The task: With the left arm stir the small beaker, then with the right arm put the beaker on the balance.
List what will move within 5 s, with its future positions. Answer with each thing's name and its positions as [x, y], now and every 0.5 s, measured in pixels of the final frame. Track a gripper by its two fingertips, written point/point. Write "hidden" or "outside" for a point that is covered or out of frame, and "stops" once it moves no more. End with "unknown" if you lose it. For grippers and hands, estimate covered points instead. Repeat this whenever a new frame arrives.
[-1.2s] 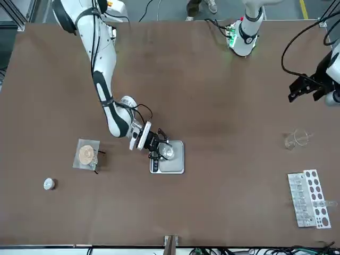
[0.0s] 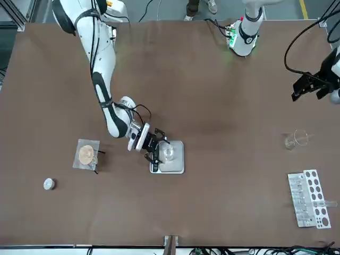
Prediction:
left gripper: [170, 144]/[163, 163] [167, 146]/[159, 166] [164, 146]/[155, 166] [161, 144]/[151, 165] [157, 143]/[147, 164] [154, 144]/[141, 163] [149, 147]/[135, 162] [143, 146]/[128, 157] [138, 138]/[124, 145] [133, 130]/[117, 135] [116, 126]/[99, 130]

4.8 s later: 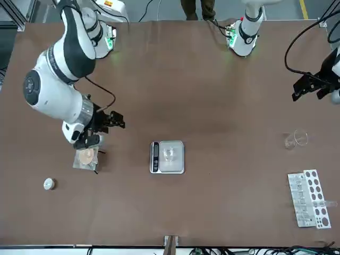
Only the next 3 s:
left gripper: [125, 128]/[108, 133] [103, 122]/[86, 125] [82, 116]/[63, 118] [60, 110]/[40, 110] [54, 104]/[33, 105] [48, 99]/[25, 99] [44, 95]/[19, 94]

